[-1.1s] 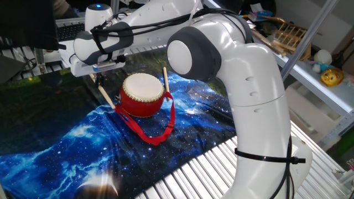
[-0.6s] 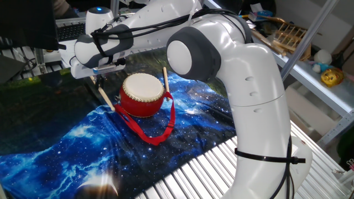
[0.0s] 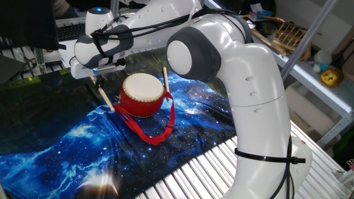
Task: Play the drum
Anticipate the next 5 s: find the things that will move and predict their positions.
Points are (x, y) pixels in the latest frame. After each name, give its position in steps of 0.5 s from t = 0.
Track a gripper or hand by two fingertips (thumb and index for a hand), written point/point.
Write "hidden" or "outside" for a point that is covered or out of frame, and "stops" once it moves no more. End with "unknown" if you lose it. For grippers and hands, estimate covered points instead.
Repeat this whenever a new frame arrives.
human hand: outside outside outside (326, 70)/(328, 64) (314, 60)/(314, 54) (297, 40)/(299, 34) (270, 28)/(272, 22) (257, 18)/(258, 14) (254, 20)/(255, 17) (252, 23)/(251, 20) outside

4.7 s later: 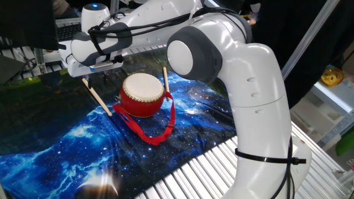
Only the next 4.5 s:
gripper: (98, 86)/(97, 87) (98, 86)/(97, 87) (106, 84)/(87, 89) (106, 77)/(85, 81) (108, 69)/(87, 73) (115, 62)/(93, 66) (124, 56)/(103, 60) (130, 52)/(110, 56) (135, 45)/(116, 48) (137, 42)/(118, 45)

